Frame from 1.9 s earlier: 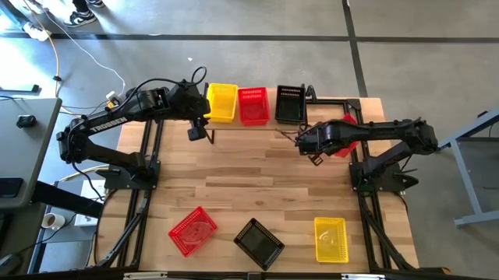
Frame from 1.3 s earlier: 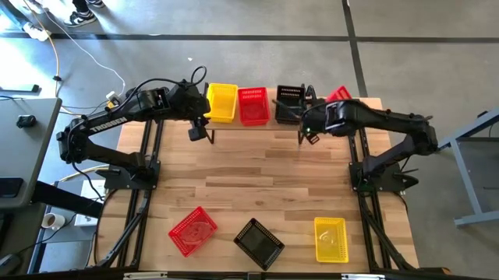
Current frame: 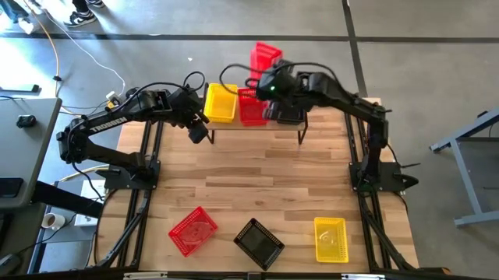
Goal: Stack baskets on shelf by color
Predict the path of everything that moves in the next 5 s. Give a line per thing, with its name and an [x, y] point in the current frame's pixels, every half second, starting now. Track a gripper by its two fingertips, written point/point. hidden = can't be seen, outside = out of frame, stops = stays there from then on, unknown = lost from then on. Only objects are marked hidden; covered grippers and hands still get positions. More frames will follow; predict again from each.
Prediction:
red plastic basket: [265, 66] [250, 91] [254, 96] [256, 100] [258, 100] stops
robot's left gripper: [197, 118]/[202, 125] [197, 118]/[203, 125] [197, 118]/[202, 125] [197, 118]/[202, 125] [197, 118]/[202, 125] [197, 118]/[202, 125] [201, 128]/[205, 136] [206, 143]/[210, 151] [200, 170]/[204, 177] [196, 181]/[201, 189] [197, 178]/[201, 187]
robot's right gripper: [266, 87]/[266, 87] [254, 110]/[254, 110] [256, 113]/[256, 113] [257, 116]/[257, 116] [257, 115]/[258, 114] [254, 115]/[256, 109] [269, 120]/[272, 114] [266, 131]/[269, 125] [264, 157]/[265, 150] [267, 187]/[268, 180] [271, 218]/[270, 210]

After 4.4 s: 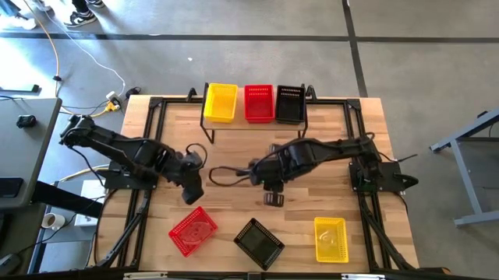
black plastic basket: [259, 243] [259, 243] [259, 243] [259, 243] [260, 243] [262, 242] [264, 241] [267, 230] [263, 195] [273, 144] [282, 94]
robot's left gripper: [196, 180]/[201, 188] [197, 178]/[201, 187] [197, 178]/[200, 188] [197, 178]/[200, 188] [197, 178]/[200, 188] [197, 178]/[200, 188] [198, 178]/[200, 188] [198, 178]/[200, 188] [198, 178]/[199, 188] [198, 178]/[199, 188] [201, 166]/[203, 176]
robot's right gripper: [266, 183]/[267, 176] [270, 211]/[269, 204] [271, 239]/[269, 231] [275, 258]/[271, 251] [276, 265]/[272, 259] [276, 266]/[272, 259] [277, 258]/[275, 256] [268, 248]/[268, 248] [258, 211]/[258, 211] [260, 159]/[260, 159] [274, 117]/[274, 117]

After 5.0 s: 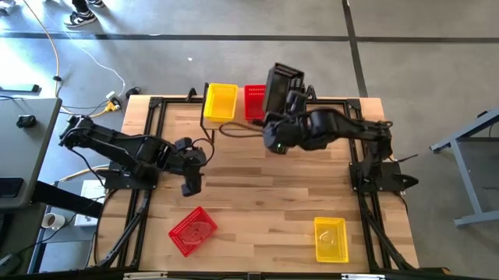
black plastic basket: [283, 90] [290, 92] [292, 93] [291, 96] [290, 98] [290, 97] [291, 101] stops
robot's left gripper: [202, 164]/[204, 174] [202, 148]/[206, 157] [201, 139]/[205, 147] [200, 135]/[205, 143] [200, 136]/[205, 143] [200, 136]/[205, 143] [200, 136]/[205, 144] [200, 140]/[205, 148] [200, 140]/[205, 148] [200, 155]/[204, 163] [188, 179]/[192, 187]
robot's right gripper: [275, 116]/[275, 116] [289, 117]/[289, 117] [292, 111]/[292, 111] [288, 114]/[288, 114] [288, 116]/[288, 116] [289, 114]/[289, 113] [289, 117]/[289, 110] [286, 124]/[287, 117] [288, 118]/[290, 112] [288, 121]/[291, 115] [280, 144]/[283, 138]

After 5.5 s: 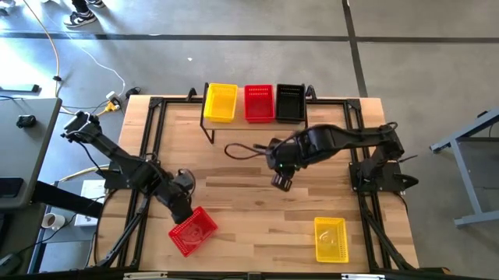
red plastic basket: [193, 231] [193, 231] [193, 231] [202, 225] [214, 217] [233, 187] [244, 165] [247, 159] [252, 158] [255, 161] [263, 160]
robot's left gripper: [184, 200]/[188, 208] [186, 207]/[191, 215] [187, 210]/[192, 218] [188, 216]/[190, 219] [206, 205]/[207, 206] [229, 175]/[229, 175] [234, 157]/[234, 157] [239, 153]/[239, 153] [241, 152]/[241, 152] [246, 156]/[246, 156] [253, 157]/[253, 157]
robot's right gripper: [278, 167]/[280, 161] [278, 171]/[281, 165] [278, 171]/[281, 165] [278, 171]/[280, 165] [269, 174]/[270, 167] [268, 181]/[266, 174] [251, 182]/[248, 175] [247, 188]/[245, 182] [251, 184]/[250, 177] [255, 184]/[254, 178] [262, 184]/[262, 180]

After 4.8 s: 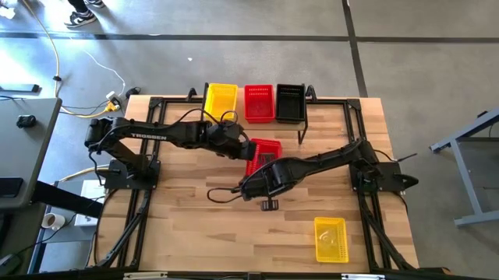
red plastic basket: [264, 160] [263, 160] [271, 147] [279, 133] [288, 120] [277, 89] [262, 90] [258, 95] [258, 98] stops
robot's left gripper: [253, 156]/[253, 156] [252, 156]/[253, 157] [250, 155]/[255, 157] [260, 138]/[264, 139] [257, 121]/[261, 123] [243, 99]/[247, 103] [223, 88]/[229, 93] [216, 89]/[222, 94] stops
robot's right gripper: [262, 184]/[261, 177] [263, 183]/[263, 183] [268, 185]/[268, 185] [277, 174]/[277, 174] [284, 144]/[284, 144] [268, 111]/[268, 111] [257, 110]/[257, 110] [255, 113]/[255, 113] [256, 116]/[256, 116] [256, 116]/[256, 116] [255, 116]/[256, 112]

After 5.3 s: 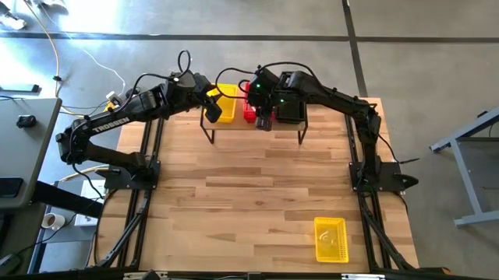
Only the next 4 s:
robot's left gripper: [216, 87]/[222, 94] [216, 87]/[222, 94] [215, 87]/[221, 94] [214, 95]/[220, 101] [217, 105]/[223, 110] [219, 117]/[224, 123] [221, 122]/[226, 128] stops
robot's right gripper: [255, 113]/[256, 108] [256, 107]/[258, 102] [269, 126]/[271, 120] [287, 145]/[289, 139] [310, 175]/[314, 171] [322, 202]/[326, 199] [331, 216]/[336, 213] [339, 230]/[344, 228] [341, 230]/[346, 228]

